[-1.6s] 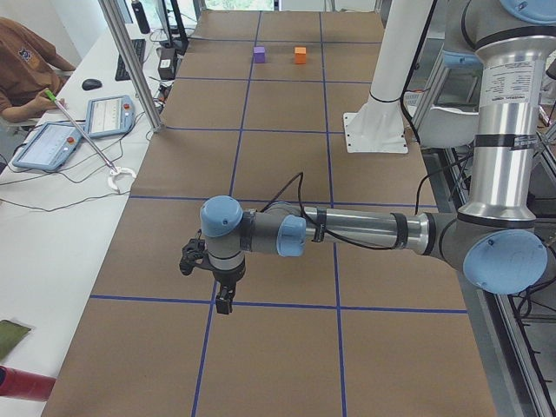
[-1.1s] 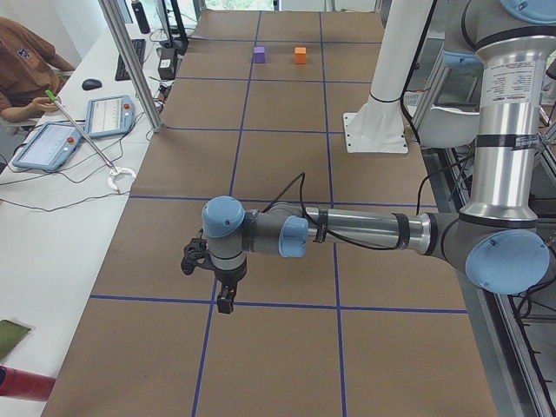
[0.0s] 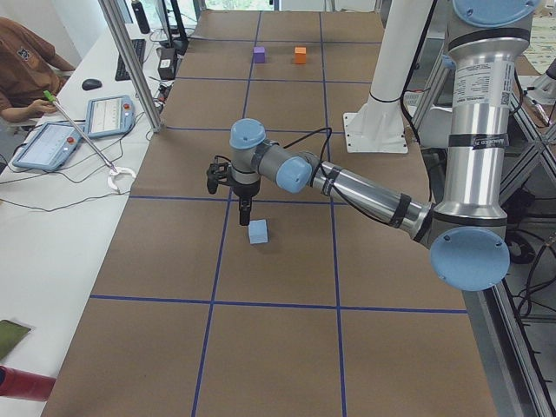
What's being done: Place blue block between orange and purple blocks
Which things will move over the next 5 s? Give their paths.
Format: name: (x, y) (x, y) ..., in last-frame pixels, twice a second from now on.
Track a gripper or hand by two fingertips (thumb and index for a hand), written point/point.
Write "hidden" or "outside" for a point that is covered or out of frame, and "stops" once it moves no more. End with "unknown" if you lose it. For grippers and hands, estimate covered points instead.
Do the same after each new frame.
light blue block: (258, 232) (258, 232) (258, 225) (256, 206) (255, 187) (256, 161) (259, 130) (262, 117) (263, 121) stops
left gripper: (244, 225)/(246, 216) (252, 234)/(253, 224) (258, 232)/(258, 222) (259, 212)/(259, 203) (260, 193)/(260, 184) (261, 166)/(262, 158) (263, 136)/(263, 129) (262, 121)/(263, 115) (261, 122)/(262, 116) (257, 124)/(259, 117) (228, 143)/(232, 131)

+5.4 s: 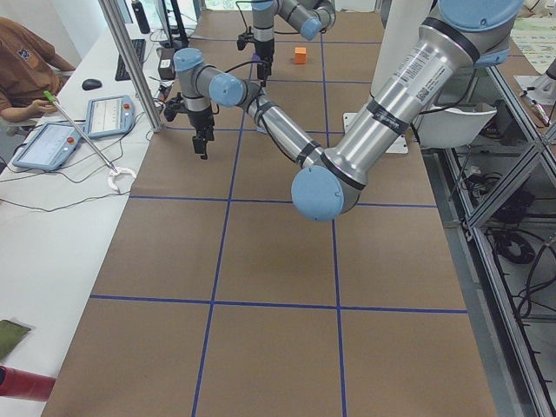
light blue block: (265, 124) (265, 124) (265, 124) (265, 124) (265, 124) (263, 91) (263, 58) (267, 34) (270, 37) (273, 41) (275, 45)
left gripper: (203, 159)/(209, 142) (197, 178)/(207, 159) (192, 195)/(204, 174) (193, 197)/(205, 176) (194, 200)/(206, 179) (192, 200)/(206, 179) (189, 210)/(206, 190) (183, 244)/(205, 221) (183, 251)/(205, 228) (182, 258)/(205, 234) (182, 262)/(205, 239)
right gripper: (262, 86)/(268, 76) (262, 104)/(268, 94) (262, 120)/(268, 110) (263, 124)/(268, 115) (264, 128)/(268, 120) (264, 95)/(266, 88) (266, 63)/(267, 57) (271, 38)/(272, 32) (274, 41)/(274, 35) (276, 45)/(276, 39) (279, 49)/(278, 43)
human hand on the right: outside outside outside outside outside outside (5, 21)/(2, 13) (5, 22)/(2, 14) (25, 40)/(25, 36) (46, 60)/(50, 59) (61, 74)/(68, 76)

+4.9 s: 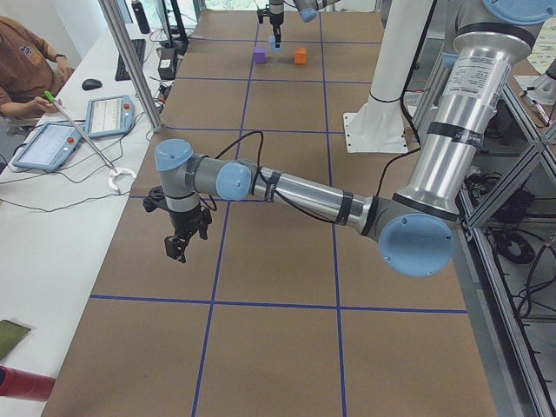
light blue block: (275, 43) (277, 48) (279, 53) stops
left gripper: (182, 262)/(205, 239) (182, 262)/(205, 239) (182, 262)/(205, 239) (182, 262)/(205, 239) (182, 262)/(205, 239) (184, 280)/(208, 253) (187, 299)/(212, 268) (202, 309)/(220, 286) (218, 319)/(228, 303) (222, 318)/(230, 304) (223, 319)/(231, 304)

